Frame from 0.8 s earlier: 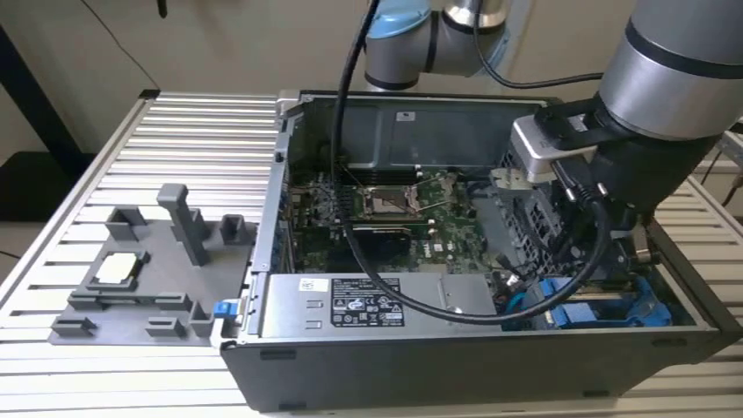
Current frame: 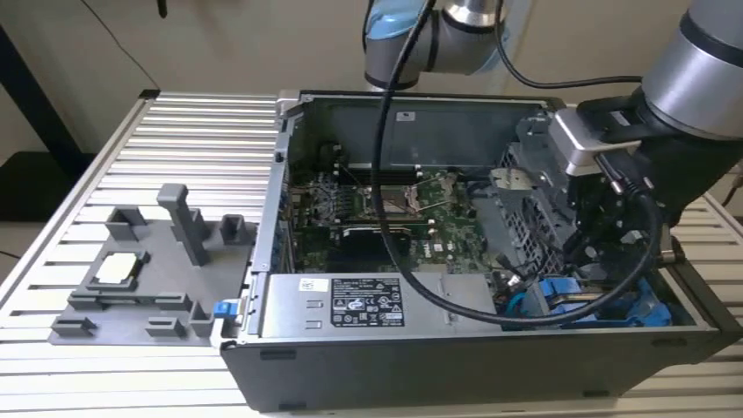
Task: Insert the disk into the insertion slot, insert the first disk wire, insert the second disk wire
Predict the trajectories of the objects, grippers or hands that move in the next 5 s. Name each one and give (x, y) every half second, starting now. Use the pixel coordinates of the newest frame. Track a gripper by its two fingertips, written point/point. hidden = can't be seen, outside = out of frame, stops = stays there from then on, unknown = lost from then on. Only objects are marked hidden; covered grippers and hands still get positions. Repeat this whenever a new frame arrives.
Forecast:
gripper: (578, 250)/(581, 255) (587, 251)/(590, 256) (596, 255)/(599, 260) (601, 260)/(604, 265) (599, 252)/(602, 258) (604, 261)/(607, 267) (604, 263)/(607, 269) (608, 264)/(610, 269) stops

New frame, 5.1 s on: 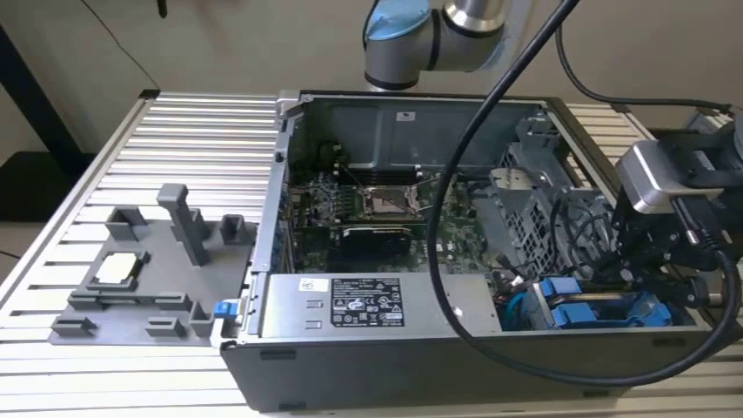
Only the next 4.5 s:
gripper: (610, 267)/(613, 272) (611, 268)/(613, 274) (610, 270)/(612, 275) (608, 274)/(610, 279) (606, 272)/(611, 284) (611, 267)/(616, 280) (612, 266)/(617, 278) (622, 254)/(628, 267) (628, 247)/(634, 260) (628, 247)/(634, 260)

